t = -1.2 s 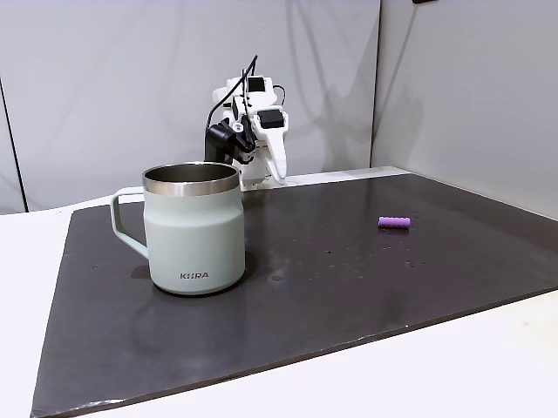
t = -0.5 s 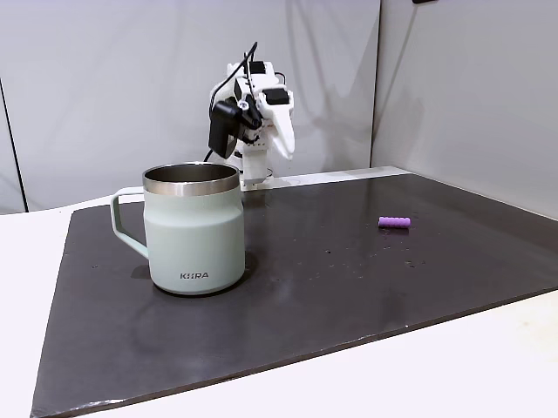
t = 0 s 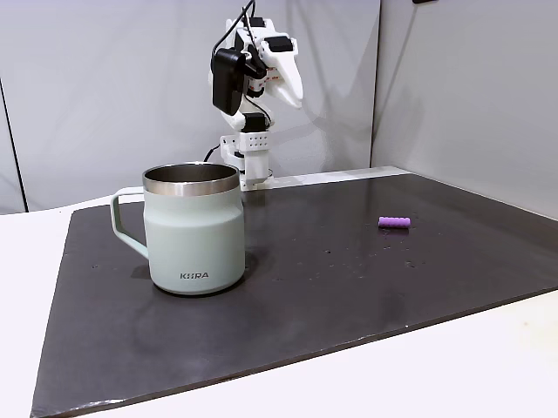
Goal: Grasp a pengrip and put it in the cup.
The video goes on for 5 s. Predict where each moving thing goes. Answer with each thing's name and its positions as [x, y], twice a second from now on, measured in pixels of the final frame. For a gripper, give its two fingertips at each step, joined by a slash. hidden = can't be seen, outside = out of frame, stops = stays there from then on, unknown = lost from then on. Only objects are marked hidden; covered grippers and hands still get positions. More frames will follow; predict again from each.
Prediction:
purple pen grip: [394, 222] [394, 222] [394, 222] [394, 222] [394, 222] [393, 215] [390, 196] [387, 178] [348, 149] [258, 115] [210, 122]
white robot gripper: [300, 99]/[298, 107] [338, 115]/[335, 120] [376, 130]/[372, 133] [403, 166]/[398, 165] [403, 206]/[399, 200] [393, 220]/[390, 213] [388, 202]/[385, 196] [384, 183]/[381, 180] [343, 154]/[341, 155] [252, 118]/[252, 126] [203, 123]/[208, 131]

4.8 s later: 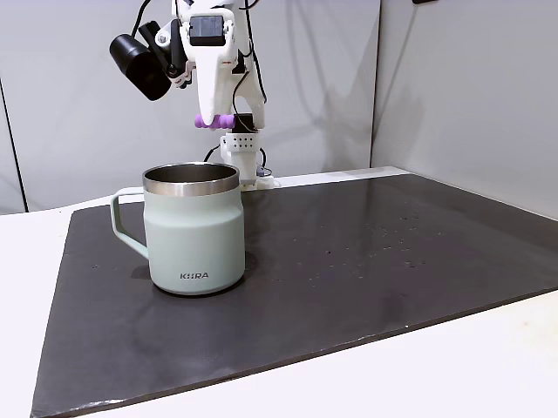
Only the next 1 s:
purple pen grip: [214, 121] [204, 124] [186, 172]
white robot gripper: [208, 123]/[212, 129] [197, 125]/[201, 133] [167, 114]/[185, 142]

